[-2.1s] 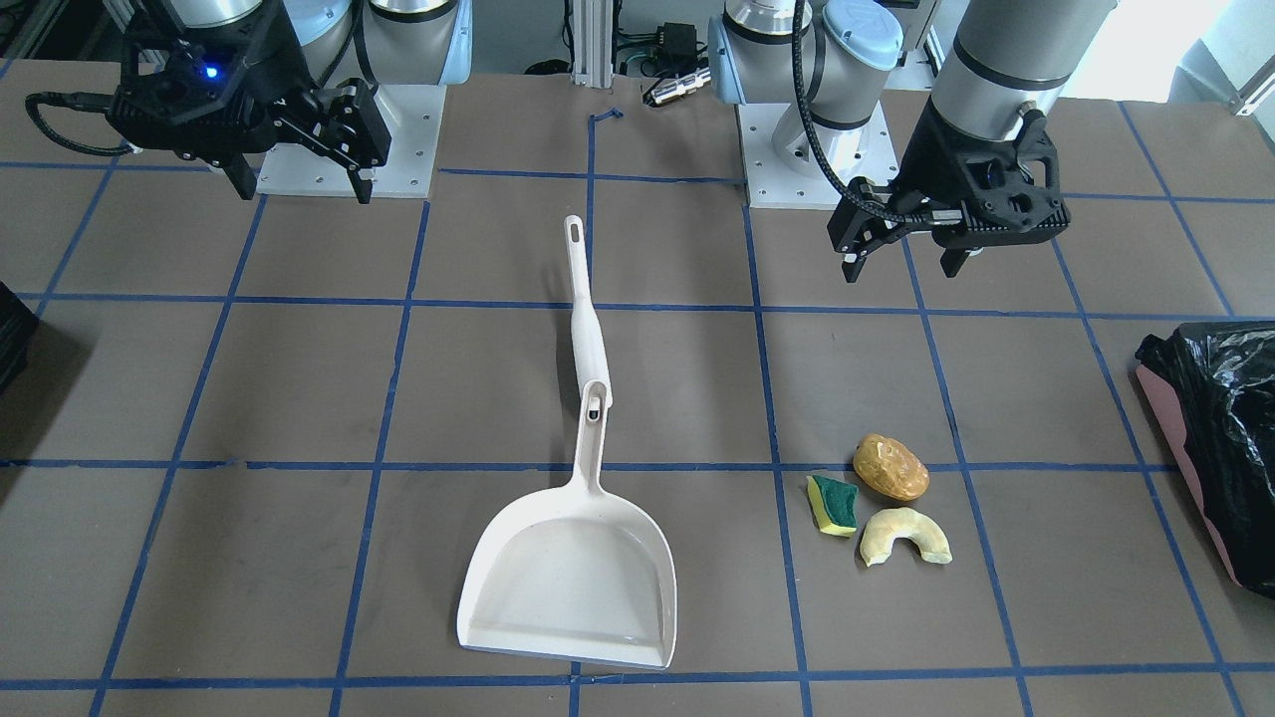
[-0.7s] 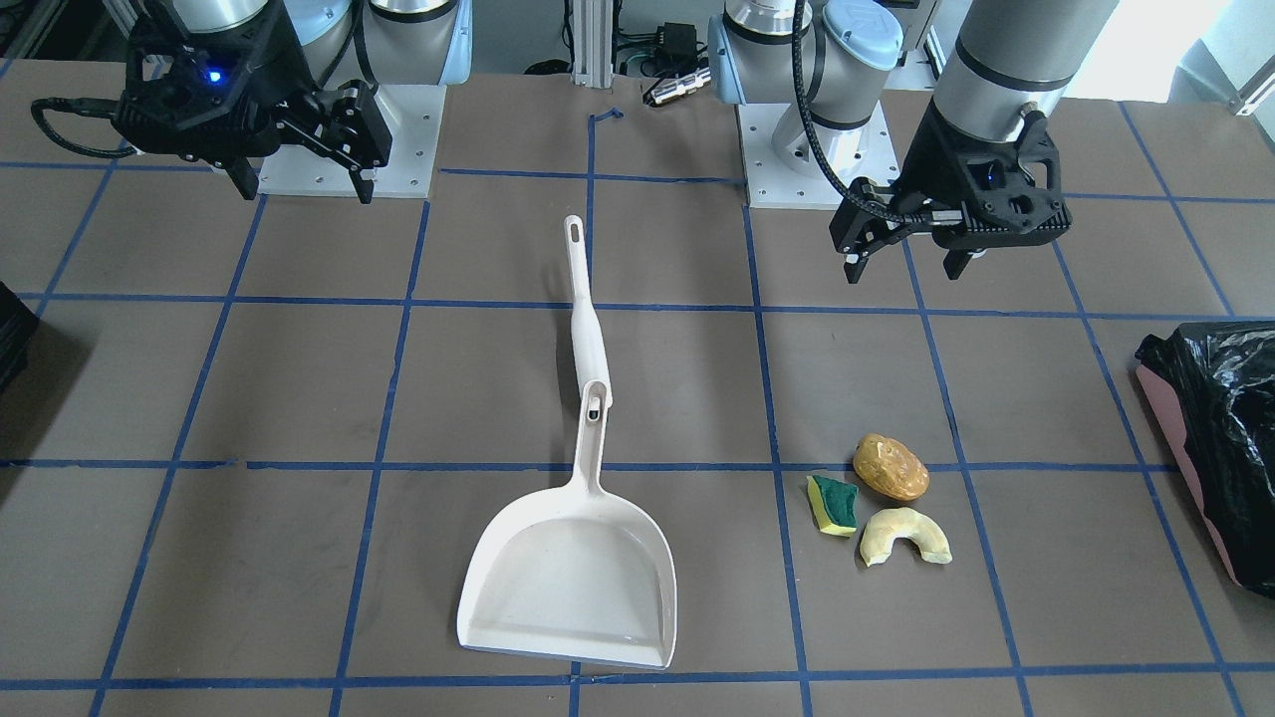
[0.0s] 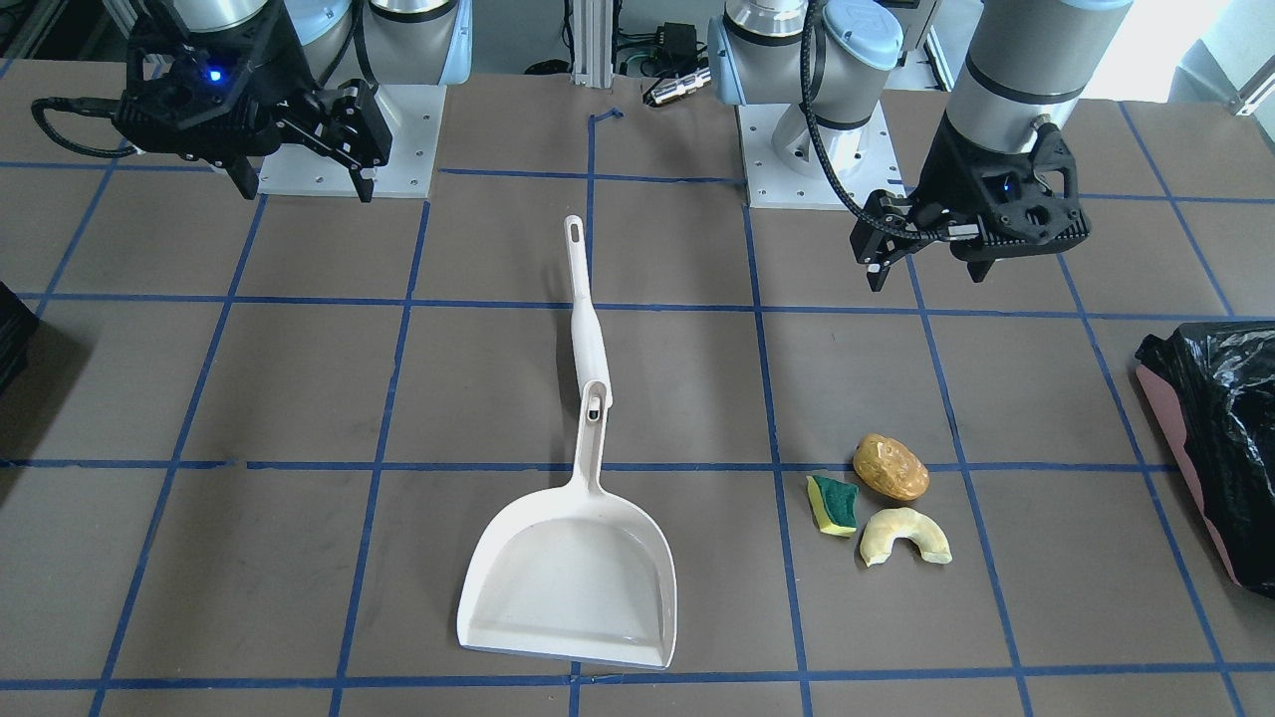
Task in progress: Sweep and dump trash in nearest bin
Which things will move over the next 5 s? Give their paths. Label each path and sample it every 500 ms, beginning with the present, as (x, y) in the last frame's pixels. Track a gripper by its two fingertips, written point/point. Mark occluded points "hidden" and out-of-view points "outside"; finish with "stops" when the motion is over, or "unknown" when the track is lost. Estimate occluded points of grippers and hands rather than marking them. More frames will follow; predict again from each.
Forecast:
white dustpan: (570, 564) (570, 564) (570, 564) (570, 564) (570, 564) (570, 564) (570, 564) (570, 564) (566, 569) (556, 582) (655, 585)
white hand brush: (588, 323) (588, 323) (588, 323) (588, 323) (588, 323) hidden hidden hidden hidden (548, 305) (553, 305)
robot's left gripper: (966, 279)/(875, 287) (970, 326)/(878, 332) (954, 410)/(857, 413) (854, 473)/(757, 471) (742, 479)/(651, 471) (657, 469)/(574, 456) (633, 443)/(558, 427) (625, 434)/(559, 420) (606, 428)/(576, 422) (604, 429)/(577, 424) (666, 475)/(636, 465)
robot's right gripper: (363, 193)/(255, 188) (364, 194)/(256, 190) (432, 202)/(332, 204) (563, 218)/(481, 228) (584, 235)/(517, 248) (599, 238)/(540, 250) (595, 242)/(548, 252) (579, 247)/(561, 250) (577, 244)/(558, 245) (577, 236)/(559, 233) (588, 238)/(570, 230)

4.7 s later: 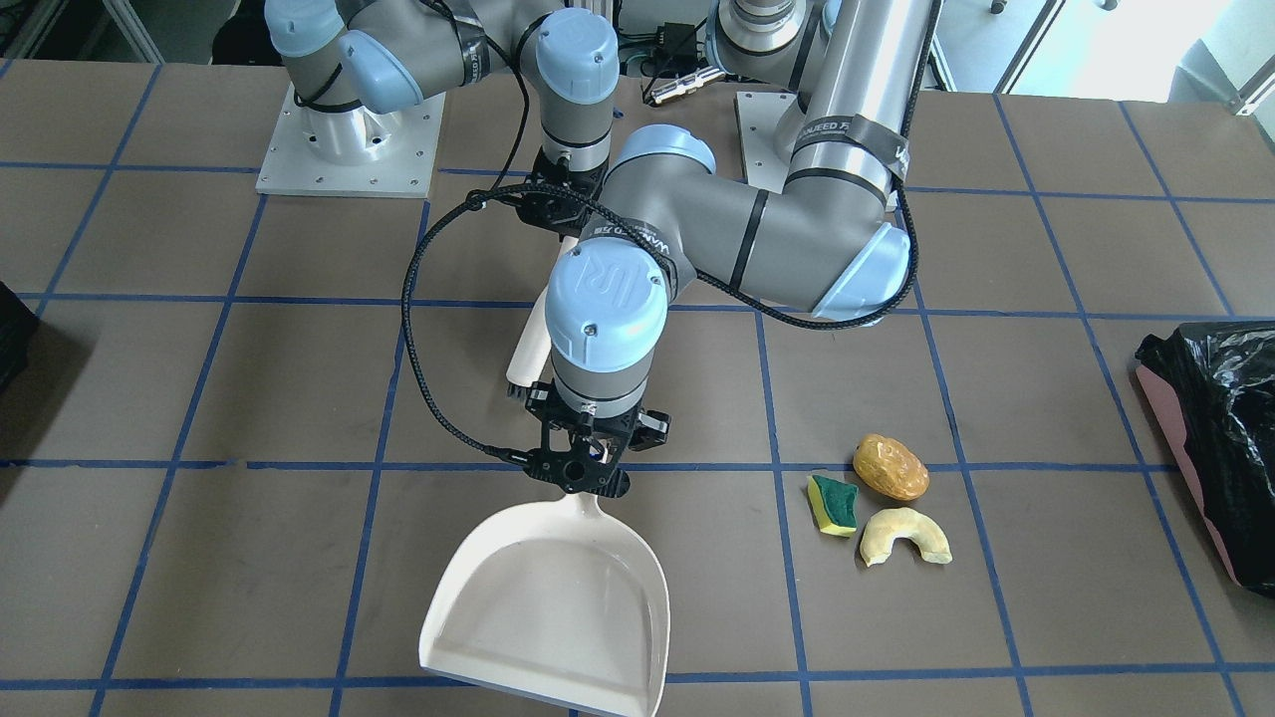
white dustpan: (552, 588) (754, 583) (955, 579) (1049, 553) (1101, 524) (1073, 531) (1046, 537) (1039, 532) (1036, 526) stops
white hand brush: (548, 305) (559, 305) (569, 305) (590, 307) (612, 309) (615, 317) (617, 324) (650, 352) (688, 384) (722, 406) (748, 410)
robot's left gripper: (612, 444)/(584, 437) (769, 493)/(739, 480) (1050, 473)/(1020, 452) (1230, 446)/(1207, 420) (1257, 498)/(1241, 471) (1229, 520)/(1217, 494) (1201, 539)/(1191, 512) (1175, 541)/(1167, 514) (1181, 532)/(1173, 506) stops
robot's right gripper: (581, 235)/(563, 230) (596, 241)/(579, 232) (626, 240)/(610, 229) (678, 244)/(663, 232) (684, 244)/(670, 232) (685, 245)/(670, 233) (685, 258)/(671, 246) (722, 310)/(708, 297) (761, 330)/(746, 316) (797, 333)/(781, 321) (810, 329)/(793, 318)

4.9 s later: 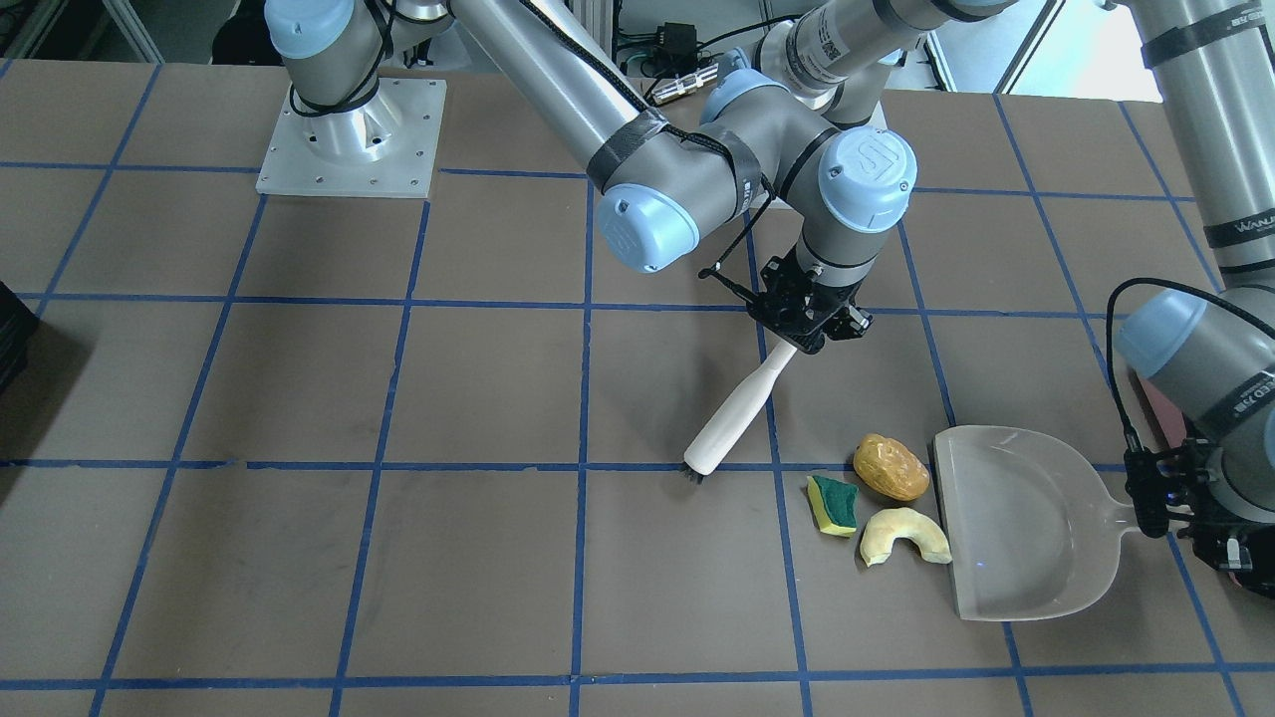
white dustpan: (1032, 522) (1031, 522) (1030, 522) (1030, 523) (1030, 525) (1028, 527) (1024, 529) (1033, 536) (1043, 543) (1062, 546) (1212, 491)
white hand brush: (741, 408) (771, 416) (801, 424) (841, 432) (890, 440) (930, 442) (962, 437) (884, 413) (788, 387) (693, 361) (598, 340)
green and yellow sponge: (831, 504) (831, 504) (831, 504) (860, 511) (919, 525) (967, 527) (1005, 519) (1011, 518) (1011, 519) (1022, 516) (1171, 461)
brown potato-like lump: (890, 468) (890, 468) (890, 468) (917, 468) (972, 468) (1014, 480) (1044, 501) (1053, 507) (1059, 511) (1074, 509) (1215, 441)
pale curved food piece: (904, 534) (904, 534) (904, 534) (925, 544) (967, 566) (998, 574) (1021, 572) (1035, 576) (1048, 581) (1071, 581) (1236, 511)
robot's left gripper: (1183, 532)/(1176, 505) (1187, 532)/(1180, 504) (1182, 534)/(1176, 507) (1181, 535)/(1175, 507) (1180, 536)/(1173, 508) (1177, 537)/(1170, 509) (1176, 538)/(1169, 510) (1171, 538)/(1164, 510) (1152, 547)/(1144, 519) (1205, 530)/(1189, 503) outside
robot's right gripper: (807, 331)/(790, 319) (824, 326)/(807, 315) (849, 338)/(831, 328) (876, 350)/(857, 343) (895, 351)/(875, 349) (914, 345)/(894, 347) (924, 341)/(905, 346) (900, 304)/(880, 307) (821, 297)/(800, 298) (701, 257)/(680, 256) (609, 241)/(590, 239)

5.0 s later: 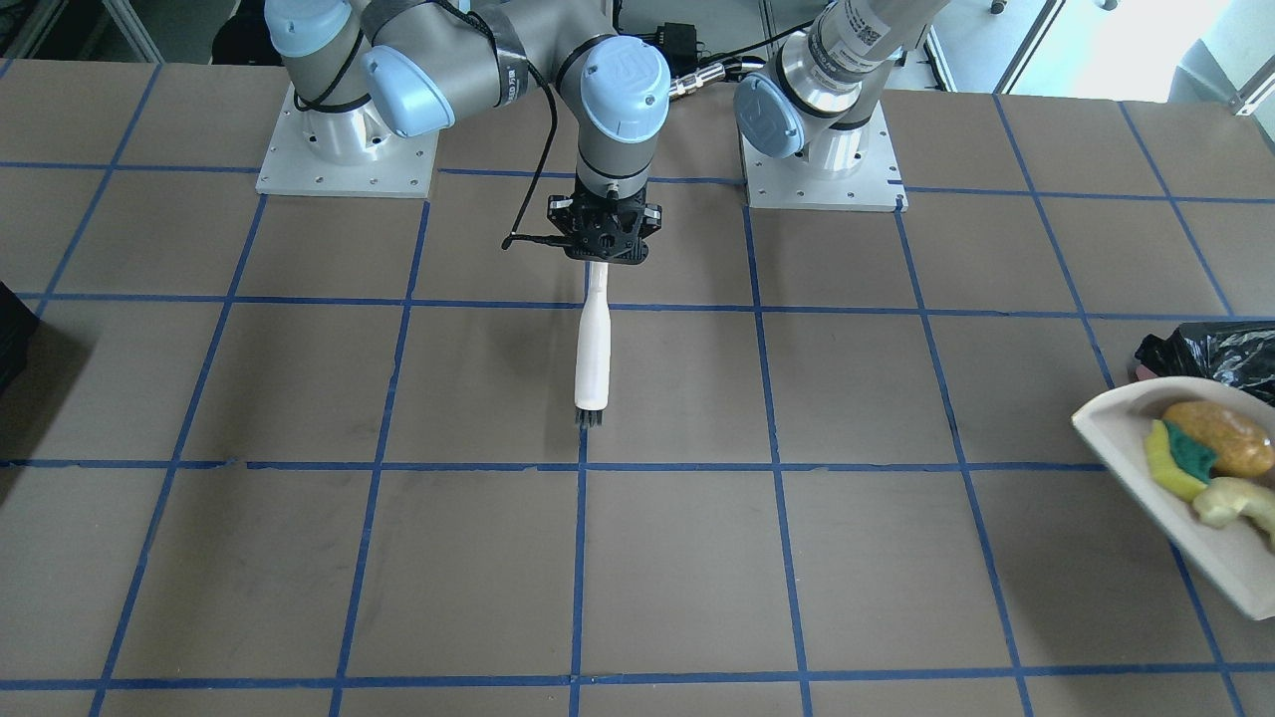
white dustpan: (1219, 488) hidden hidden hidden hidden hidden hidden hidden hidden (1219, 546) (1117, 576)
white hand brush: (594, 339) (580, 346) (568, 352) (576, 351) (582, 351) (583, 353) (584, 354) (586, 349) (588, 343) (589, 336) (590, 333)
brown potato-like lump: (1221, 438) hidden hidden hidden hidden hidden (1256, 414) stops
pale curved food piece: (1243, 508) (1257, 456) (1271, 406) hidden hidden hidden hidden hidden hidden hidden hidden
robot's left gripper: outside outside outside outside outside outside outside outside outside outside (1209, 446)/(1168, 430)
robot's right gripper: (608, 241)/(589, 239) (596, 244)/(577, 242) (588, 252)/(569, 249) (595, 254)/(576, 251) (602, 255)/(583, 253) (601, 257)/(583, 254) (602, 259)/(583, 256) (607, 261)/(579, 258) (624, 267)/(572, 260) (637, 204)/(558, 196) (589, 168)/(499, 155)

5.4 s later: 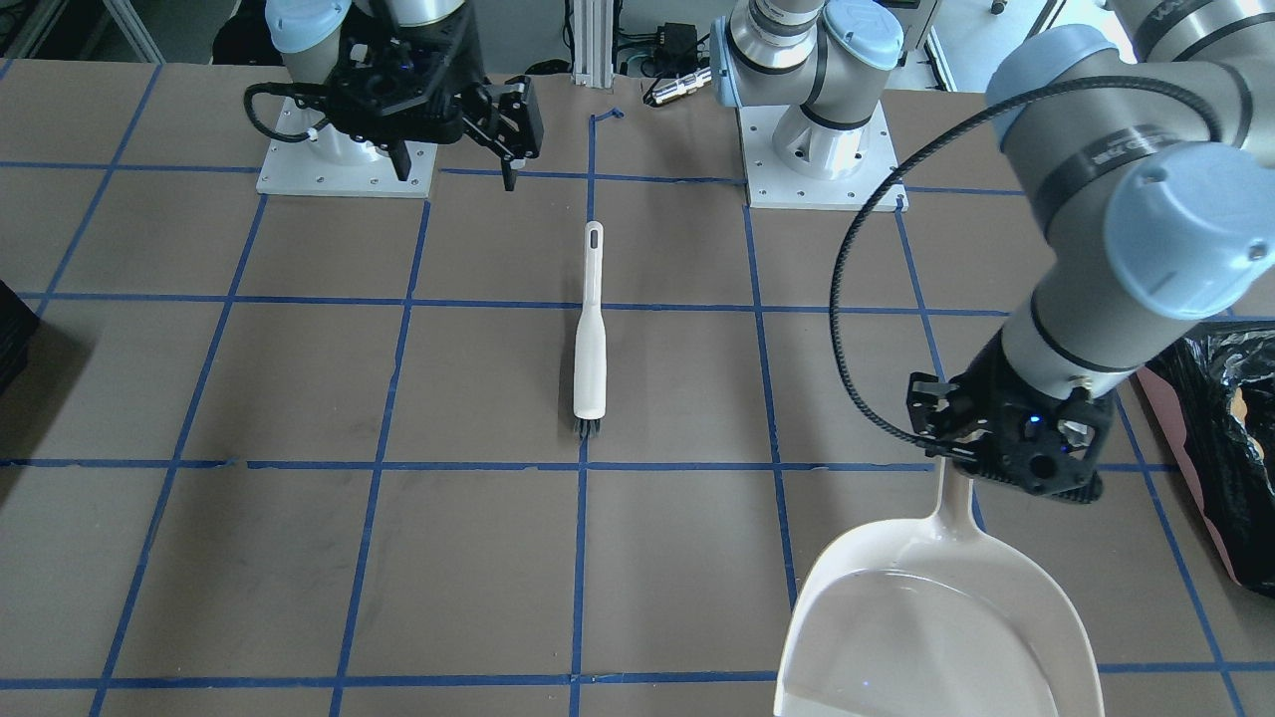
white dustpan: (940, 627) (760, 612) (653, 599) (602, 591) (586, 587) (571, 583) stops
robot's left gripper: (961, 458)/(927, 449) (791, 456)/(760, 449) (692, 449)/(664, 441) (654, 447)/(626, 440) (630, 447)/(603, 440) (619, 443)/(593, 437) (615, 442)/(589, 436) (608, 442)/(582, 437) (605, 442)/(579, 437) (604, 441)/(578, 437) (615, 441)/(565, 434)
robot's right gripper: (506, 183)/(408, 171) (383, 196)/(277, 195) (366, 176)/(261, 176) stops

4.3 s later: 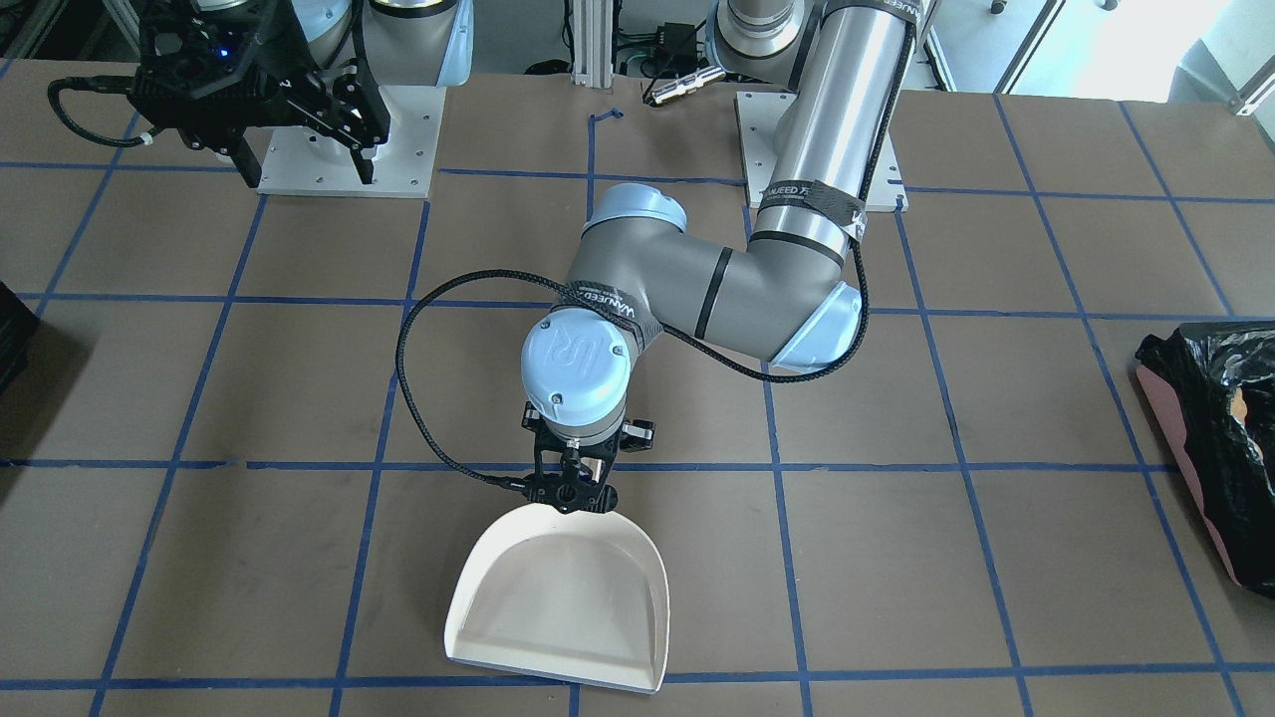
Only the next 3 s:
robot's left gripper: (605, 441)/(578, 437) (606, 441)/(575, 436) (630, 440)/(555, 429) (738, 450)/(650, 446) (893, 424)/(797, 432) (999, 336)/(902, 351) (977, 285)/(883, 296)

